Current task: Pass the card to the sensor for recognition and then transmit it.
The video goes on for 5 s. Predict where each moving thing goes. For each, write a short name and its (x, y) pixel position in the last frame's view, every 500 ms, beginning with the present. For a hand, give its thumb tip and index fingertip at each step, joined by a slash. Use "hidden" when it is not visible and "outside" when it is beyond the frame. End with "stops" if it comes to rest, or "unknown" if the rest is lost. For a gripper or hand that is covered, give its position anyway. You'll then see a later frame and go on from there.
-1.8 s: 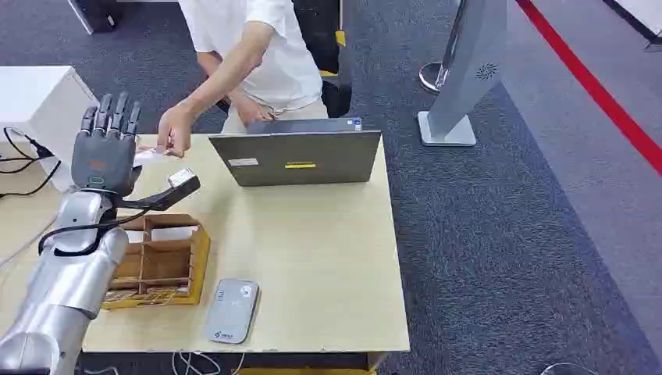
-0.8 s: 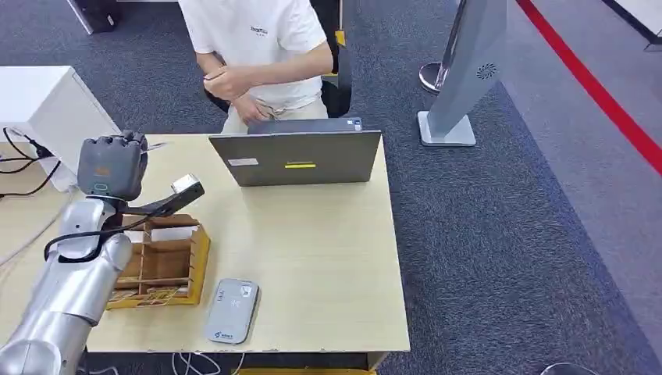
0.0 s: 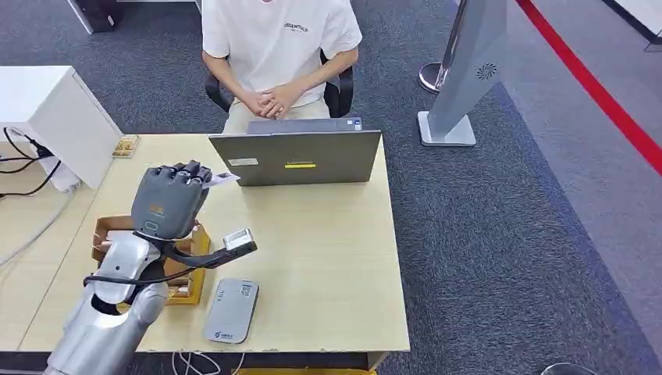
white card: (218, 180) (227, 220) (222, 265) (222, 282) (221, 298) (220, 315) (213, 310) (184, 271) (130, 198) (100, 146) (124, 135)
robot hand: (203, 186)/(207, 177) (212, 224)/(217, 214) (210, 269)/(216, 260) (209, 285)/(215, 276) (208, 300)/(213, 292) (207, 316)/(212, 308) (199, 314)/(204, 305) (168, 283)/(172, 272) (110, 213)/(112, 203) (81, 158)/(80, 148) (83, 154)/(70, 113)
human hand on the right: (263, 93)/(258, 107) (263, 90)/(258, 105) (263, 90)/(258, 105) (255, 91)/(251, 106) (248, 92)/(244, 108) (240, 93)/(237, 110) (210, 108)/(210, 126) (192, 145)/(201, 170) (138, 153)/(153, 175) (100, 138)/(111, 148) (129, 128)/(131, 140)
human hand on the left: (271, 97)/(275, 113) (270, 95)/(275, 112) (270, 95)/(275, 112) (263, 102)/(265, 118) (256, 109)/(256, 124) (249, 116)/(246, 131) (255, 117)/(249, 131) outside (254, 120)/(249, 132) stops

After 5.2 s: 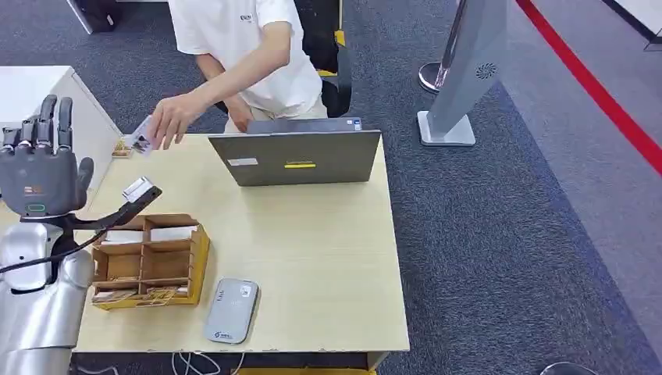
white card: (143, 136) (170, 145) (198, 154) stops
robot hand: (87, 160)/(66, 98) (108, 195)/(99, 137) (129, 230)/(132, 175) (154, 268)/(164, 213) (178, 306)/(195, 252) (176, 323)/(193, 266) (171, 338)/(188, 277) (157, 337)/(165, 275) (141, 329)/(136, 266) (147, 326)/(143, 263) (154, 323)/(151, 260)
human hand on the right: (151, 128)/(148, 143) (199, 111)/(195, 126) (247, 93)/(243, 109) (255, 87)/(250, 104) (264, 81)/(258, 99) stops
human hand on the left: (253, 119)/(248, 132) (255, 108)/(254, 122) (257, 97)/(261, 113) (264, 95)/(268, 110) (271, 92)/(275, 108) stops

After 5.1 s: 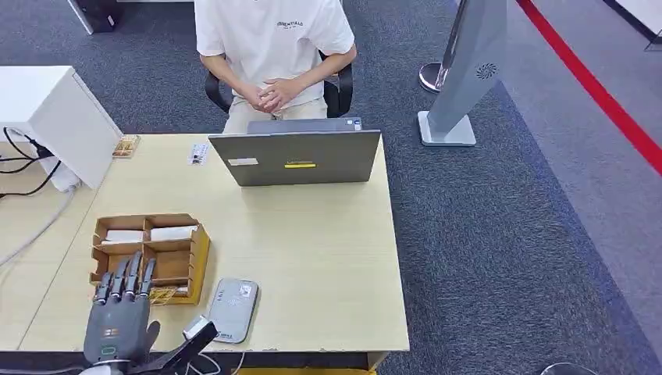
yellow patterned card: (158, 296) (158, 298) (157, 299) (156, 300) (138, 286) (120, 249) (102, 197) (99, 161) (117, 149) (147, 153) (158, 155)
robot hand: (155, 322)/(152, 259) (154, 317)/(153, 271) (153, 312)/(155, 282) (152, 307)/(156, 294) (128, 294)/(133, 282) (109, 257)/(114, 246) (94, 204)/(97, 193) (88, 180)/(89, 157) (96, 200)/(95, 144) (62, 252)/(38, 197) outside
human hand on the right: (263, 82)/(257, 101) (261, 80)/(254, 99) (259, 79)/(252, 98) (258, 78)/(250, 96) (202, 124)/(196, 146) (158, 147)/(154, 166) (121, 155)/(118, 167) (105, 155)/(105, 163) (124, 142)/(123, 150) (149, 146)/(150, 155) (155, 145)/(159, 156)
human hand on the left: (269, 93)/(273, 109) (267, 91)/(272, 108) (265, 90)/(270, 107) (263, 88)/(269, 106) (258, 109)/(254, 123) (255, 117)/(247, 131) stops

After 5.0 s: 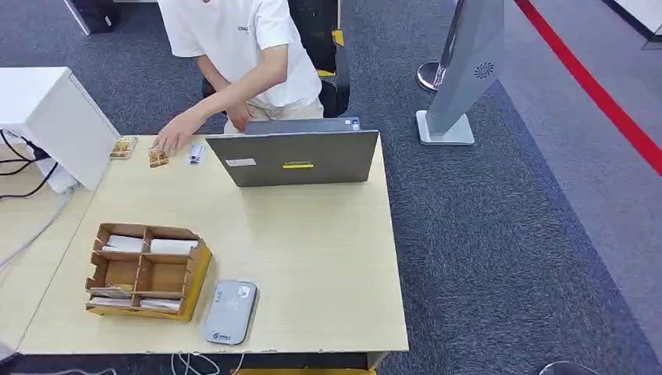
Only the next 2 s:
yellow patterned card: (158, 155) (177, 150) (177, 149) (165, 150) (123, 183)
human hand on the right: (155, 145)/(159, 156) (194, 123)/(197, 133) (217, 116)/(216, 128) (161, 143)/(167, 153) (113, 172)/(125, 186)

